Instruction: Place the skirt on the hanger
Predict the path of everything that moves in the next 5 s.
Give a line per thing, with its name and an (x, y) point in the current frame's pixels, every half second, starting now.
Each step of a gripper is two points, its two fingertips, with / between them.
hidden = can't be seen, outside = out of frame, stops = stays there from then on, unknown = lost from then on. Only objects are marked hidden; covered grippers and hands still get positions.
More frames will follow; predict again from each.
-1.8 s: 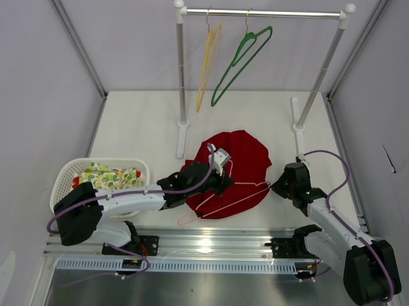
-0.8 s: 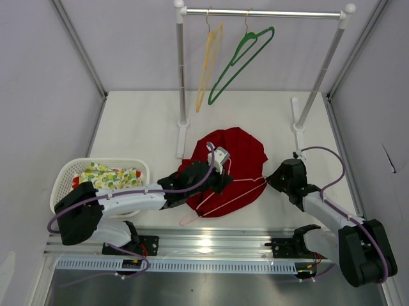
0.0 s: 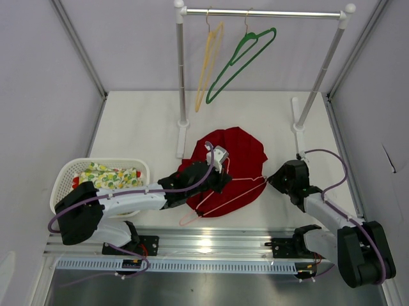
robot's right gripper: (269, 178)/(273, 181) (268, 179)/(270, 181) (268, 176)/(272, 181) (266, 173)/(271, 179) (265, 174)/(269, 178) (262, 175)/(266, 178) (261, 173)/(264, 175) (262, 173)/(262, 173) stops

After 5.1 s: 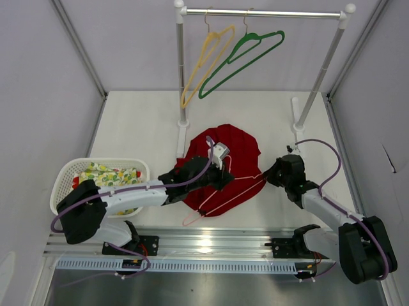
red skirt: (221, 170) (222, 170) (223, 170) (224, 170) (225, 170) (225, 170) (225, 169) (225, 168) (228, 168) (231, 167) (234, 169)
pink wire hanger: (226, 189) (231, 188) (234, 188) (237, 186) (238, 185) (238, 185) (238, 185) (239, 183) (242, 182) (244, 176) (246, 175)
robot's left gripper: (234, 178)/(234, 178) (240, 175)/(240, 175) (244, 174)/(244, 174) (247, 174)/(247, 174) (248, 173)/(248, 173) (248, 173)/(248, 173) (248, 173)/(248, 173) (248, 172)/(248, 172) (250, 171)/(250, 171) (254, 166)/(254, 166) (257, 170)/(257, 170)
robot's right gripper: (264, 173)/(264, 173) (266, 174)/(266, 174) (268, 157)/(268, 157) (274, 176)/(277, 178) (276, 183)/(278, 185) (277, 181)/(280, 182) (277, 178)/(279, 180) (276, 176)/(276, 176) (275, 177)/(275, 177) (278, 171)/(278, 171) (278, 151)/(278, 151)

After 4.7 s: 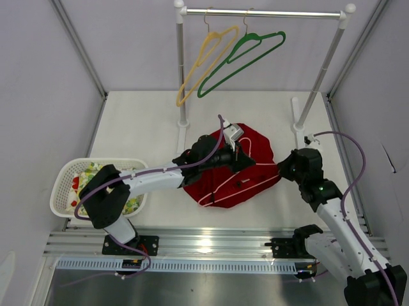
red skirt: (232, 166) (235, 170) (233, 170) (233, 174) (235, 180) (236, 184) (239, 186) (245, 184) (258, 166) (289, 140) (294, 114)
pink wire hanger: (245, 173) (246, 176) (243, 171) (240, 168) (239, 170) (241, 171) (248, 169) (262, 152) (286, 116) (320, 80) (324, 59)
robot's left gripper: (256, 163)/(256, 163) (256, 168)/(256, 168) (247, 156)/(247, 156) (246, 156)/(246, 156) (247, 155)/(247, 155) (250, 154)/(250, 155) (251, 139)/(253, 145) (226, 114)/(234, 119) (198, 108)/(208, 112) (178, 121)/(188, 126) (177, 126)/(187, 132)
robot's right gripper: (279, 164)/(279, 164) (276, 148)/(276, 148) (256, 152)/(264, 150) (244, 164)/(252, 156) (234, 166)/(238, 161) (240, 162)/(240, 162) (246, 161)/(246, 160) (260, 147)/(260, 147) (287, 102)/(287, 102) (324, 69)/(324, 69) (324, 47)/(324, 47)

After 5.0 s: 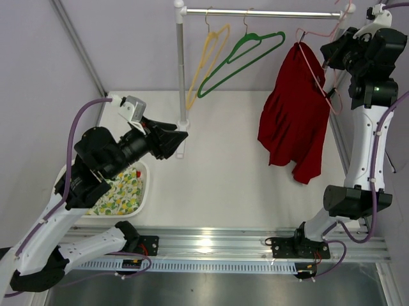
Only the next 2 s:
pink wire hanger: (324, 58) (319, 65) stops
robot's left gripper: (177, 126)/(187, 132) (176, 127)/(186, 133) (173, 127)/(183, 133) (170, 128)/(181, 133) (164, 143)/(175, 146)
robot's right gripper: (324, 47)/(324, 47) (316, 56)/(317, 56) (316, 55)/(338, 62) (276, 97)/(299, 101) (247, 152)/(269, 153)

